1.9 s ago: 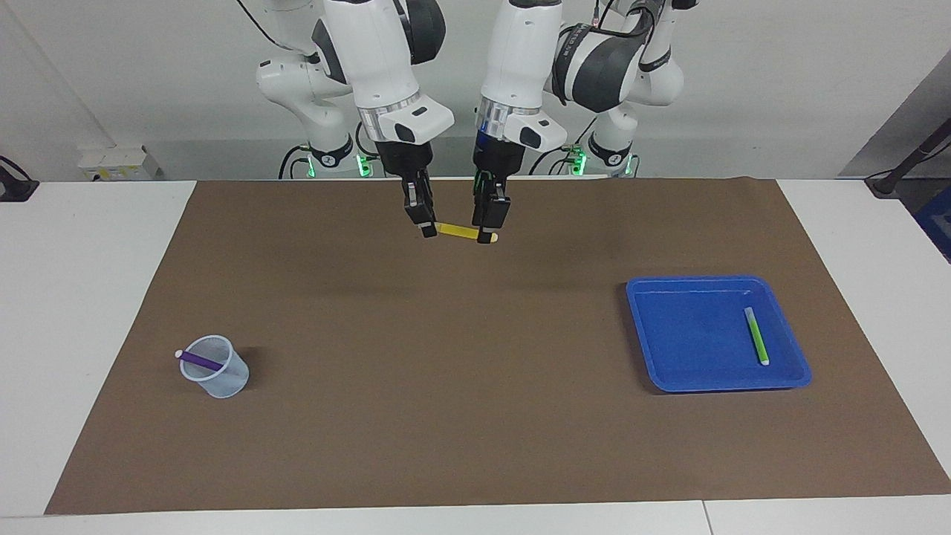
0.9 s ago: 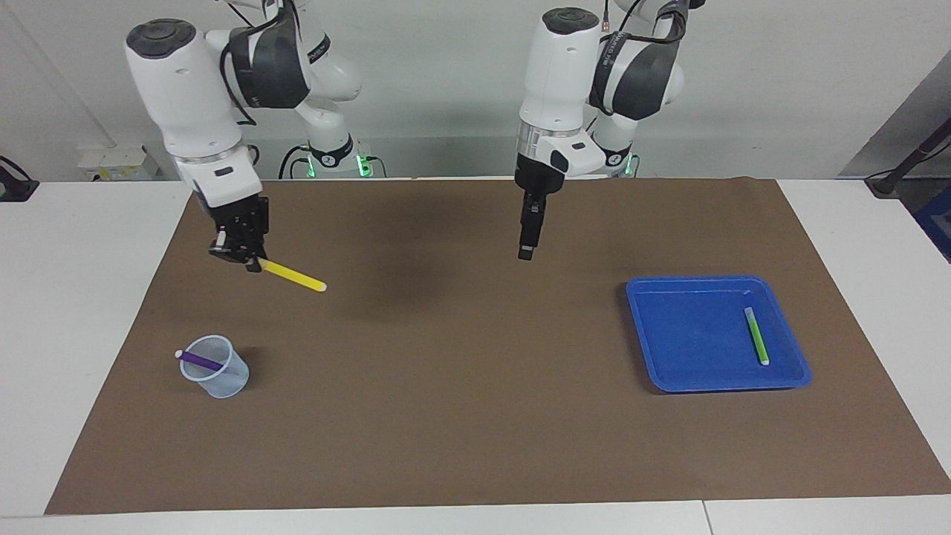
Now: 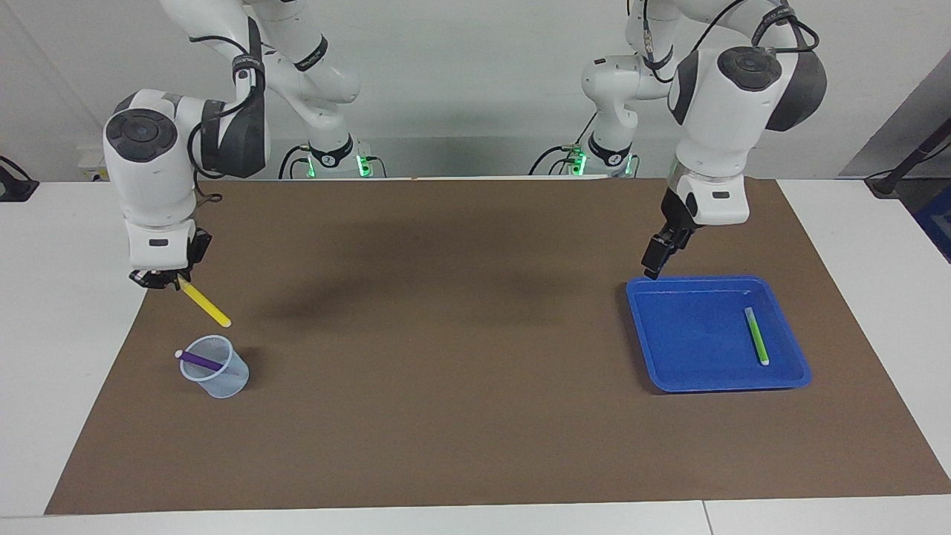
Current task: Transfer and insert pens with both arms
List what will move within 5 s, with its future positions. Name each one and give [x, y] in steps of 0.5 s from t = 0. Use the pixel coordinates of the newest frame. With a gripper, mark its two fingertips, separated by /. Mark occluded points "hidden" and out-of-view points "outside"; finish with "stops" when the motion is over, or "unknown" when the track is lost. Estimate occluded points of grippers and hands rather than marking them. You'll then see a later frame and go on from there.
yellow pen: [204, 300] [191, 320] [189, 329] [192, 334] [206, 358] stops
green pen: [756, 336] [756, 336] [756, 336] [756, 336] [756, 336] [756, 336] [756, 336] [757, 337] [755, 332] [750, 322] [745, 311]
robot's left gripper: [653, 276]/[678, 248] [715, 270]/[756, 255] [737, 271]/[785, 267] [743, 310]/[789, 310] [746, 341]/[790, 343] [751, 355]/[795, 358] [747, 360]/[790, 363] [746, 361]/[776, 363] [753, 360]/[768, 361] [755, 358]/[763, 358] [755, 346]/[763, 346]
robot's right gripper: [174, 287]/[183, 281] [163, 302]/[172, 297] [164, 314]/[173, 309] [164, 317]/[173, 312] [151, 322]/[183, 305] [163, 299]/[195, 282] [201, 260]/[235, 243] [217, 224]/[255, 206] [212, 194]/[263, 173] [231, 189]/[283, 167] [248, 173]/[304, 156]

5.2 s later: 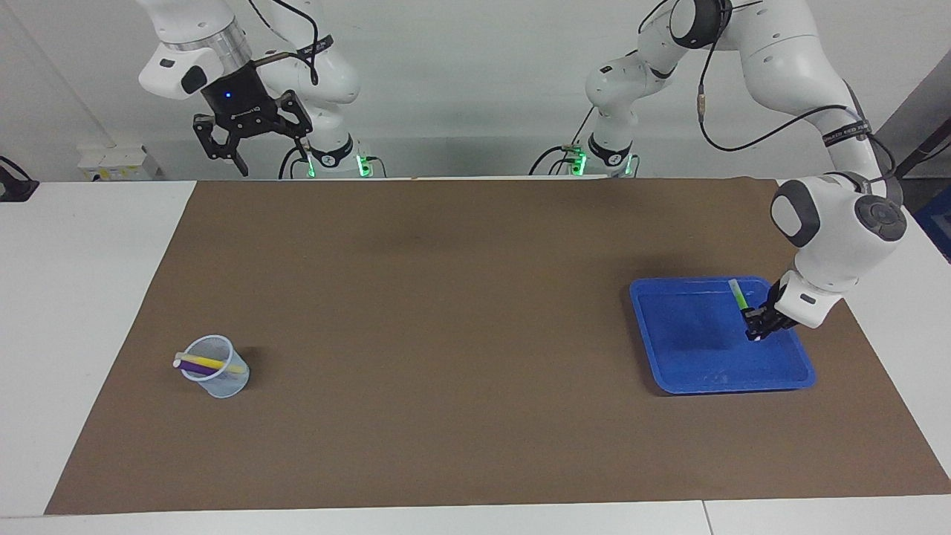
green pen: [743, 306] [714, 276] [669, 256] [618, 243] [576, 234] [536, 231] [499, 224] [486, 223] stops
robot's left gripper: [753, 337]/[761, 336] [742, 304]/[749, 301] [688, 284]/[694, 279] [645, 268]/[648, 262] [606, 245]/[606, 239] [571, 241]/[568, 234] [531, 231]/[528, 225] [520, 230]/[517, 224] stops
robot's right gripper: [248, 172]/[303, 156] [246, 181]/[301, 161] [244, 200]/[290, 172] [303, 217]/[335, 186] [370, 227]/[398, 196] [409, 225]/[428, 197] [437, 233]/[443, 209] [452, 234]/[453, 214] [461, 233]/[460, 219] [458, 233]/[458, 227] [456, 234]/[455, 228]

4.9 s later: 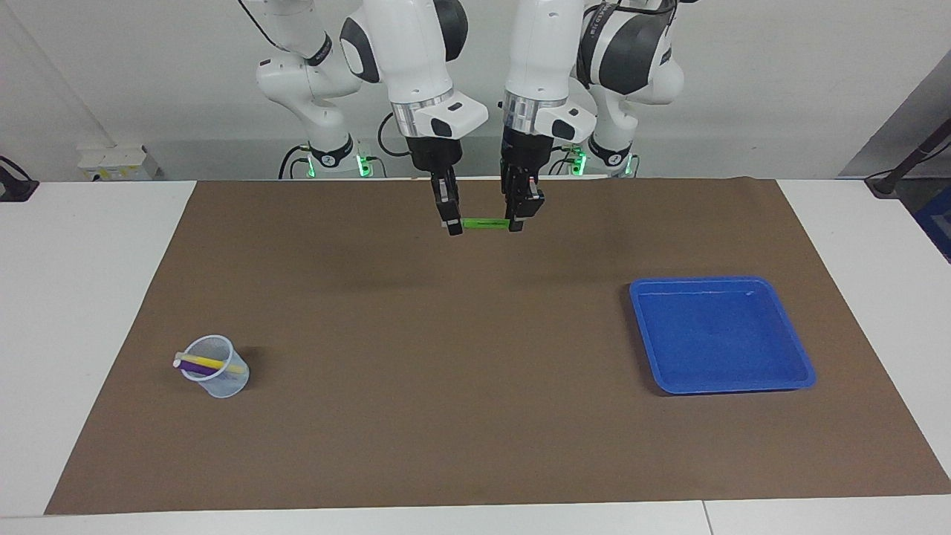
green pen: [484, 223] [474, 231] [376, 264] [265, 284] [183, 290] [179, 314] [183, 331] [191, 338] [192, 339] [212, 349] [218, 352]
robot's left gripper: [516, 230]/[512, 224] [526, 237]/[511, 214] [574, 249]/[559, 220] [663, 270]/[653, 237] [721, 272]/[727, 240] [747, 258]/[773, 232] [760, 208]/[800, 194] [756, 174]/[809, 172] [750, 184]/[799, 178] [743, 185]/[791, 179] [733, 190]/[783, 187]
robot's right gripper: [457, 233]/[456, 228] [451, 237]/[450, 231] [369, 268]/[370, 261] [232, 288]/[238, 280] [152, 282]/[160, 275] [150, 302]/[159, 296] [156, 320]/[166, 314] [166, 330]/[175, 324] [167, 330]/[175, 324] [160, 336]/[184, 319] [160, 336]/[184, 319]

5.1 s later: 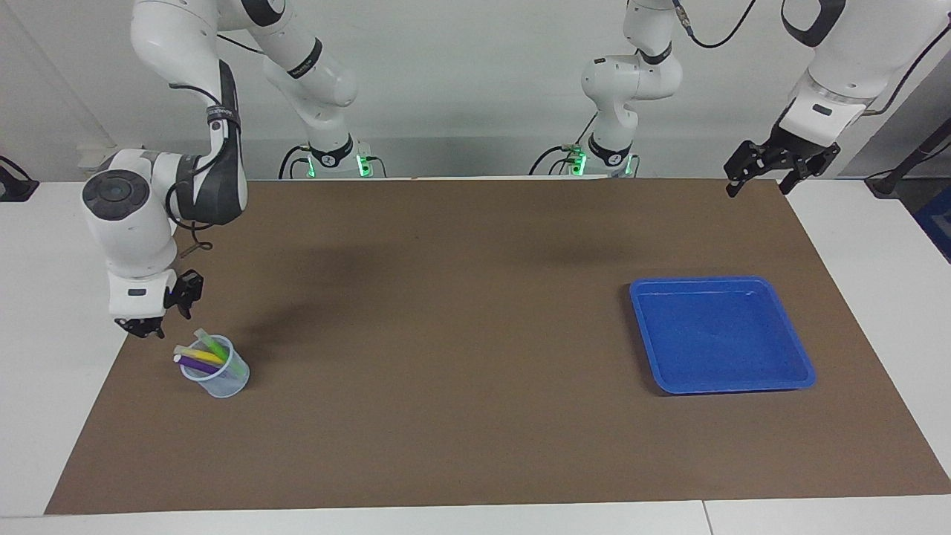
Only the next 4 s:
robot's right gripper: [159, 335]/[183, 318] [150, 300]/[189, 277] [178, 243]/[235, 224] [198, 228]/[256, 216] [191, 217]/[250, 209] [176, 200]/[236, 197] [174, 193]/[233, 193] stops

